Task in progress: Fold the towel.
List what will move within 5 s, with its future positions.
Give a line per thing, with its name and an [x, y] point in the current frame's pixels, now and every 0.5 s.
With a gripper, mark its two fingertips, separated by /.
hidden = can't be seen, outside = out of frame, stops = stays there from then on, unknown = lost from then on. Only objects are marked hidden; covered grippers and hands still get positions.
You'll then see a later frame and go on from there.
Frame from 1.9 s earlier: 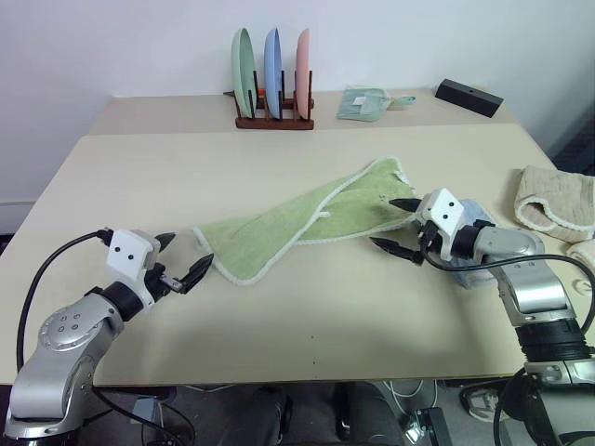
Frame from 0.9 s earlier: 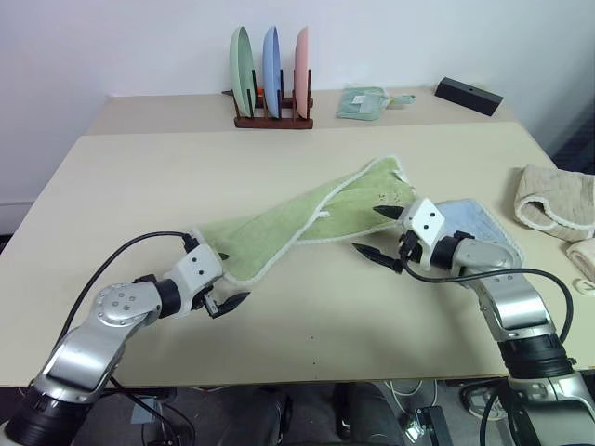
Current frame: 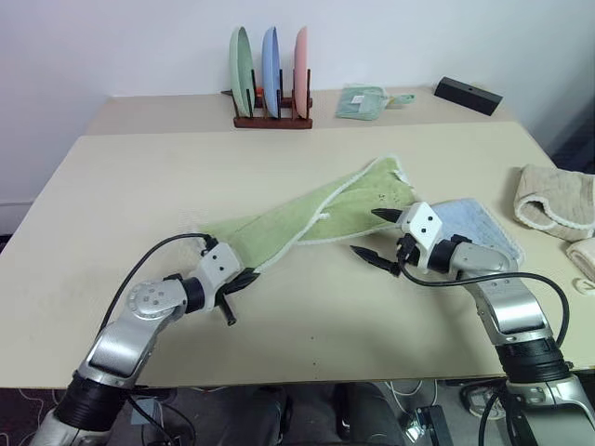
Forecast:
green towel: [310, 217] [287, 233] [265, 245] [252, 248] [249, 250] [245, 210] [232, 135] [244, 226] [248, 258] [247, 252] [248, 249]
left gripper: [256, 269]/[260, 273] [206, 284]/[211, 288] [172, 300]/[178, 304] [158, 310]/[163, 314] [155, 311]/[161, 315] [122, 185]/[125, 188] [105, 157]/[109, 161] [120, 266]/[125, 269] [128, 278]/[133, 280] [135, 243]/[145, 249] [146, 224]/[168, 238]
right gripper: [370, 211]/[350, 245] [376, 189]/[361, 227] [356, 167]/[352, 205] [329, 172]/[335, 199] [331, 187]/[334, 190] [360, 130]/[362, 136] [371, 108]/[373, 111] [388, 226]/[390, 232] [376, 236]/[378, 242] [363, 205]/[361, 214] [375, 198]/[364, 215]

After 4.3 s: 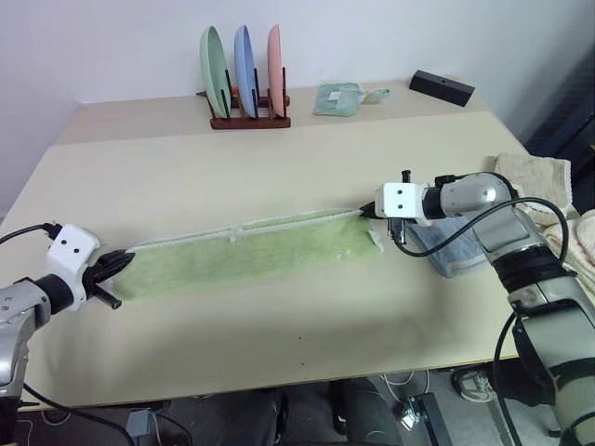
green towel: [246, 253] [247, 250] [248, 248] [249, 246] [249, 246] [254, 246] [266, 246] [256, 250] [249, 250] stops
left gripper: [131, 251]/[136, 253] [142, 232]/[159, 242] [153, 213]/[182, 232] [182, 206]/[219, 234] [263, 241]/[289, 276] [256, 247]/[282, 281] [251, 245]/[278, 277] [236, 241]/[265, 272] [213, 240]/[244, 268] [198, 240]/[230, 266] [193, 243]/[227, 269]
right gripper: [359, 208]/[360, 214] [370, 201]/[362, 215] [381, 194]/[365, 216] [384, 201]/[366, 225] [358, 246]/[362, 254] [368, 228]/[372, 236] [360, 226]/[362, 231] [301, 238]/[302, 243] [282, 240]/[277, 257] [300, 223]/[297, 238] [291, 231]/[292, 235]

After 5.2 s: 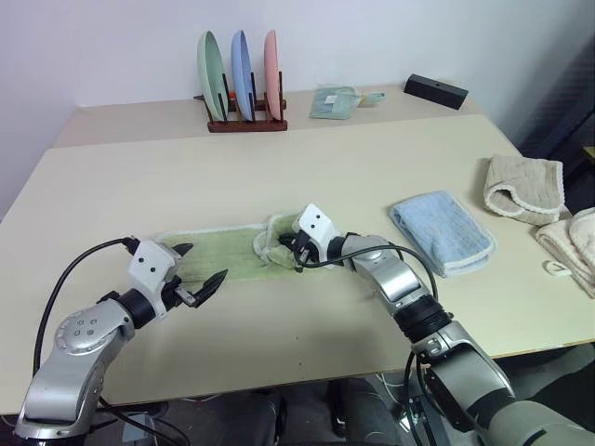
green towel: [248, 250] [248, 249] [249, 250] [241, 247] [235, 243] [243, 247] [244, 249] [242, 249] [243, 251] [242, 249] [251, 249]
left gripper: [193, 244]/[228, 269] [167, 261]/[203, 272] [167, 256]/[178, 256] [150, 250]/[154, 251] [197, 209]/[201, 212] [258, 245]/[264, 248] [237, 225]/[260, 237] [222, 221]/[226, 223] [229, 246]/[233, 248] [158, 239]/[189, 236] [211, 251]/[224, 251]
right gripper: [278, 238]/[280, 242] [286, 200]/[274, 233] [277, 200]/[266, 246] [289, 215]/[279, 263] [306, 219]/[295, 264] [312, 221]/[300, 264] [316, 223]/[308, 253] [262, 220]/[263, 224] [263, 253]/[264, 256] [287, 211]/[271, 256] [285, 213]/[270, 256]

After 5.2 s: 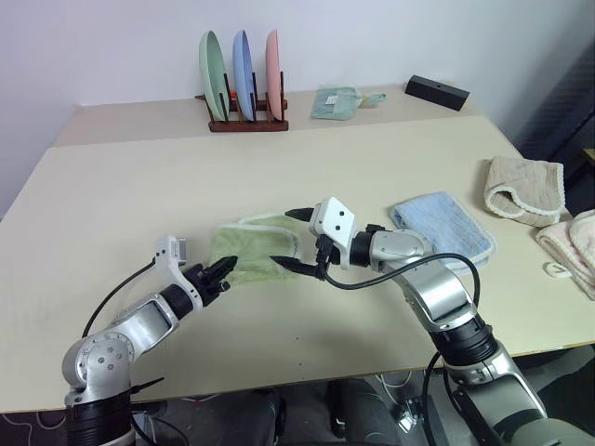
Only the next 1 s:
green towel: [255, 249] [175, 258] [73, 271]
left gripper: [232, 256]/[238, 257] [154, 267]/[160, 267] [54, 284]/[61, 284]

